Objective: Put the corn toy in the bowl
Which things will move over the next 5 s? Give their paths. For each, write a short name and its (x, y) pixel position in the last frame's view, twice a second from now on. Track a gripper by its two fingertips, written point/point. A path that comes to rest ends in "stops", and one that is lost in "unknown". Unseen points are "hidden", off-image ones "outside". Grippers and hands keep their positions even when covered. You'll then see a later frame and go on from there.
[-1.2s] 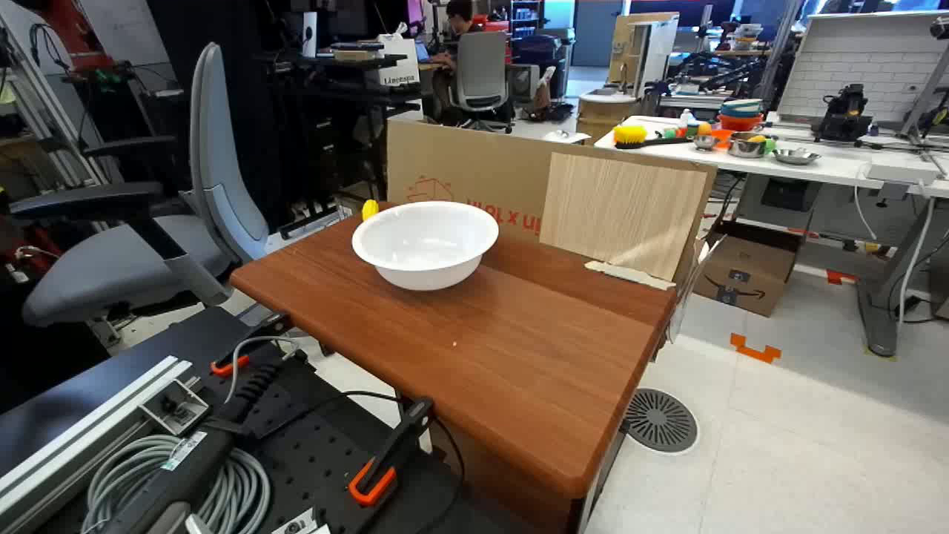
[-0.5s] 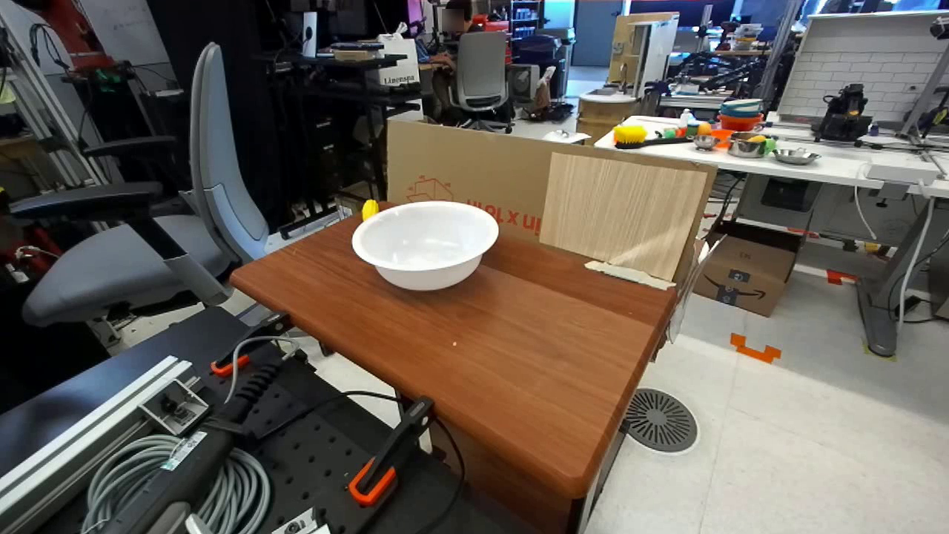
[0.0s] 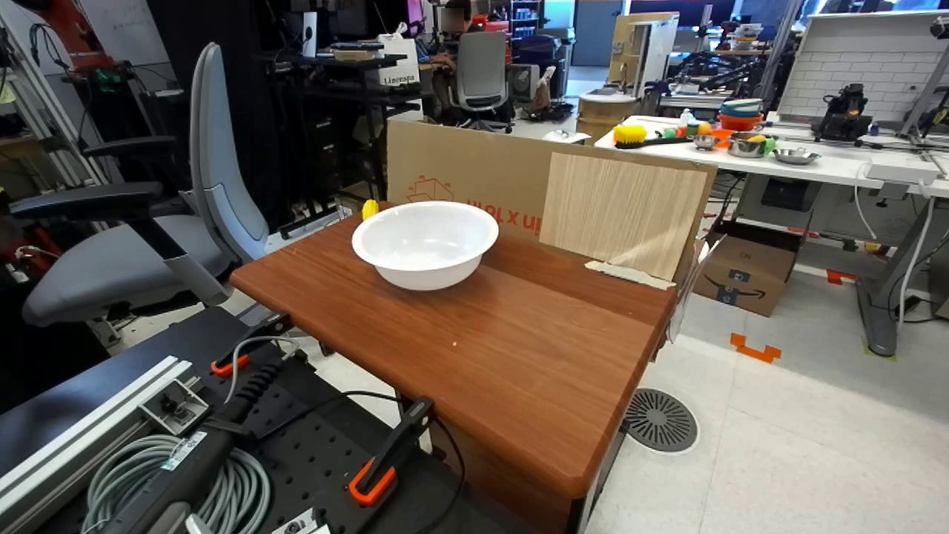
yellow corn toy: (371, 215) (371, 215) (371, 215) (371, 215) (371, 215) (371, 215) (371, 215) (371, 215) (371, 215) (368, 197) (363, 158)
gripper: outside (370, 37)/(312, 47) (394, 101)/(340, 101) (399, 124)/(347, 123) (389, 145)/(338, 143) (392, 189)/(342, 187) (394, 197)/(347, 199) (393, 203)/(347, 205) (396, 213)/(354, 215) (386, 220)/(369, 221) (379, 193)/(366, 194)

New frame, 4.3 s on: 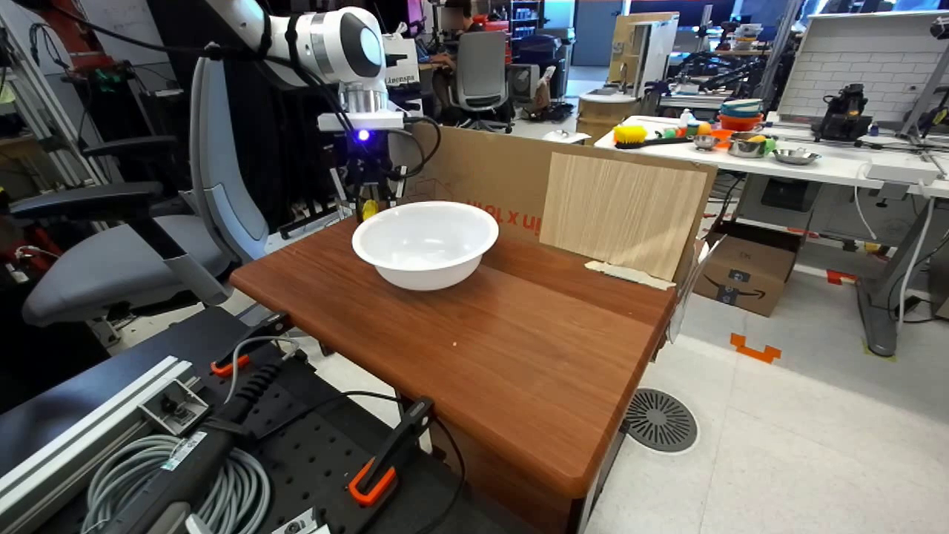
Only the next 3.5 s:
yellow corn toy: (371, 215) (365, 176) (360, 137) (363, 85) (402, 104) (431, 183) (432, 216) (432, 245)
gripper: (391, 219)/(362, 221) (384, 214)/(370, 215) (371, 152)/(357, 154) (370, 95)/(354, 98) (404, 119)/(389, 122) (428, 198)/(416, 199) (435, 249)/(424, 249) (439, 235)/(414, 237)

